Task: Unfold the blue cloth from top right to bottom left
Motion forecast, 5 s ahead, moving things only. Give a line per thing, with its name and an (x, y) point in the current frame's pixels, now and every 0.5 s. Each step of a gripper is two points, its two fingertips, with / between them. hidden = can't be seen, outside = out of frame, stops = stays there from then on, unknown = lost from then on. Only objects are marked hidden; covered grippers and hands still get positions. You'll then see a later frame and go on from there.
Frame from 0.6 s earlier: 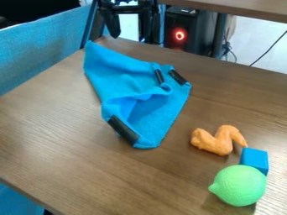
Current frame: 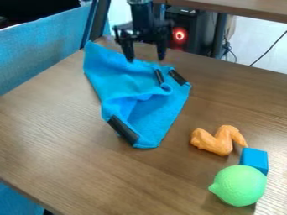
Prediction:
blue cloth: (137, 93) (137, 93) (137, 93) (136, 94) (136, 94) (133, 95) (128, 97) (123, 99) (112, 101) (99, 104) (90, 106)
black robot gripper: (130, 62)/(161, 60) (136, 72)/(166, 70) (142, 82)/(172, 80) (141, 77)/(162, 76) (141, 73)/(152, 72) (120, 76)/(127, 75) (86, 85)/(93, 83) (53, 93)/(60, 92) (26, 97)/(35, 95) (5, 96)/(11, 95) (0, 97)/(1, 95)

